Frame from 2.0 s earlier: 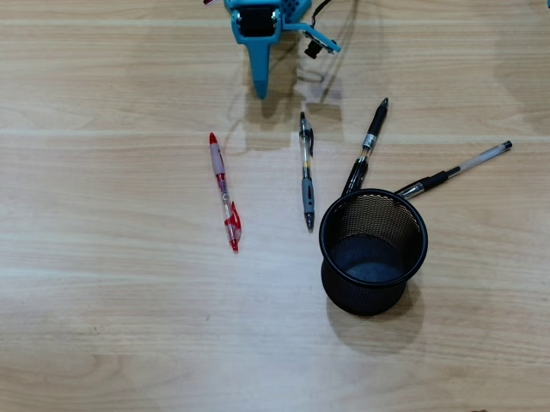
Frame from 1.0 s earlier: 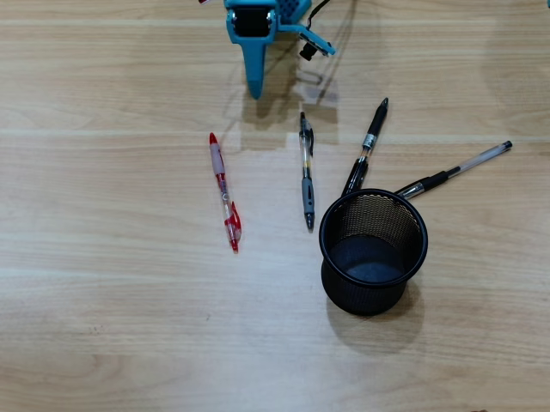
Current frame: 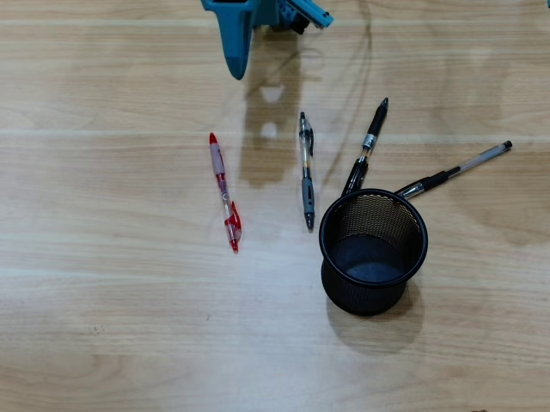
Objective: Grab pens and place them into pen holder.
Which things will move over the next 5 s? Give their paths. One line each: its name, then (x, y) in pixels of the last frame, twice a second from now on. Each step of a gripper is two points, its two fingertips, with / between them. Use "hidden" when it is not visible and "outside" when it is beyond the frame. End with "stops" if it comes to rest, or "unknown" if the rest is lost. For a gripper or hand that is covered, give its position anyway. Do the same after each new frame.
red pen: (224, 192) (224, 192) (224, 192) (224, 192) (224, 192) (224, 192) (238, 186) (228, 163) (214, 94) (314, 64) (421, 96)
blue gripper: (238, 80)/(240, 76) (227, 118)/(234, 119) (205, 116)/(218, 115) (202, 145)/(230, 140) (200, 174)/(241, 164) (199, 192)/(246, 180) (230, 186)/(245, 181) (219, 166)/(236, 161) (203, 98)/(223, 96) (297, 82)/(321, 78) (404, 130)/(428, 123)

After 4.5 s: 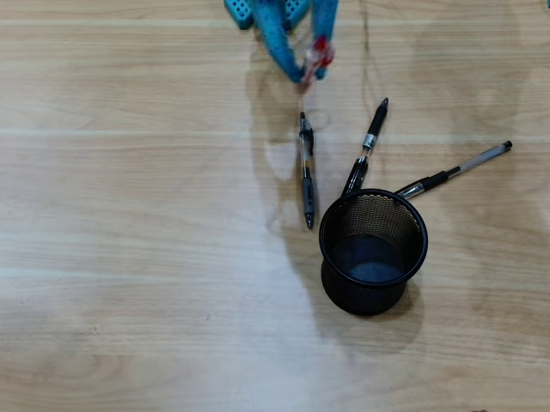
red pen: (314, 64) (421, 96) (400, 162) (379, 229) (383, 247) (387, 251) stops
blue gripper: (297, 82)/(321, 78) (404, 130)/(428, 123) (384, 187)/(406, 179) (363, 243)/(385, 234) (347, 247)/(379, 239) (330, 195)/(353, 192) (309, 129)/(318, 131) (301, 103)/(310, 105) (301, 116)/(323, 116) (281, 142)/(327, 137) (281, 148)/(325, 144)

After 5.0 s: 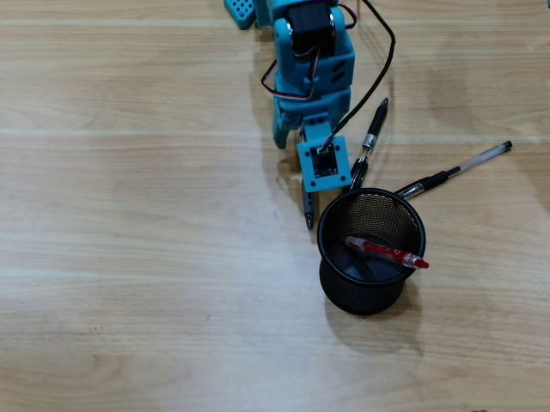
grey-grip pen: (307, 171) (307, 171) (319, 167) (338, 151) (357, 134) (376, 118) (389, 185) (376, 230) (374, 253) (384, 264) (384, 264)
blue gripper: (281, 148)/(325, 144) (284, 168)/(327, 163) (312, 166)/(326, 163) (329, 156)/(345, 152) (345, 146)/(365, 141) (362, 136)/(384, 130) (377, 198)/(397, 191) (363, 236)/(386, 231) (351, 236)/(371, 233) (346, 193)/(358, 192) (343, 137)/(351, 138)

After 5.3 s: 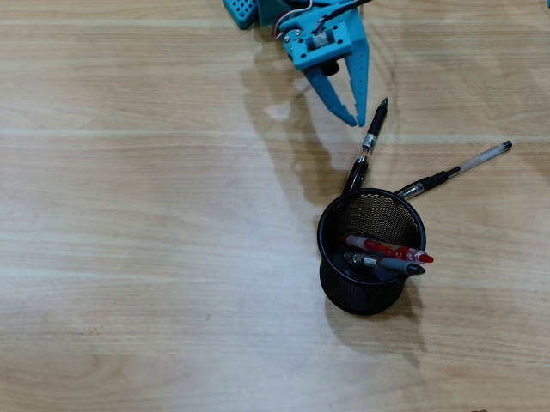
black pen: (365, 152) (365, 152) (365, 152) (365, 152) (365, 152) (365, 152) (366, 144) (367, 125) (368, 106) (347, 79) (369, 96)
blue gripper: (354, 125)/(362, 126) (360, 81)/(369, 82) (364, 91)/(376, 92) (363, 109)/(383, 111) (358, 129)/(384, 130) (352, 149)/(384, 149) (351, 152)/(383, 152) (355, 131)/(380, 132) (359, 111)/(377, 112) (339, 89)/(358, 88) (359, 111)/(384, 105)

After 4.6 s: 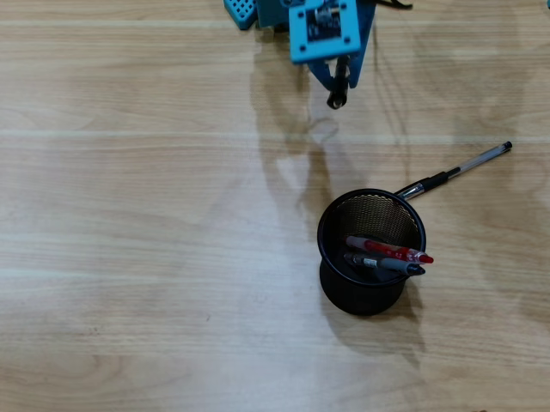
black pen: (341, 77) (376, 100) (397, 173) (376, 238) (359, 263) stops
blue gripper: (333, 89)/(353, 88) (366, 117)/(392, 110) (386, 190)/(411, 182) (385, 225)/(417, 213) (386, 182)/(407, 176) (417, 112)/(422, 110) (443, 105)/(443, 100) (452, 126)/(448, 119) (460, 138)/(447, 123) (472, 160)/(443, 128) (459, 176)/(430, 140)

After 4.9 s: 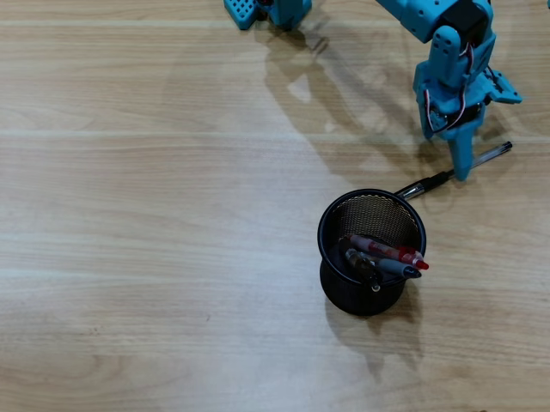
clear capped pen: (451, 173) (438, 155) (432, 136) (452, 114) (469, 104) (451, 133) (404, 177) (380, 184) (368, 188) (369, 222) (369, 255)
blue gripper: (462, 179)/(430, 140) (449, 161)/(432, 138) (443, 141)/(438, 132) (463, 118)/(459, 109) (474, 109)/(477, 101) (445, 141)/(461, 137) (394, 187)/(414, 183) (370, 192)/(390, 188) (351, 173)/(370, 171) (336, 145)/(350, 145) (320, 117)/(331, 119)

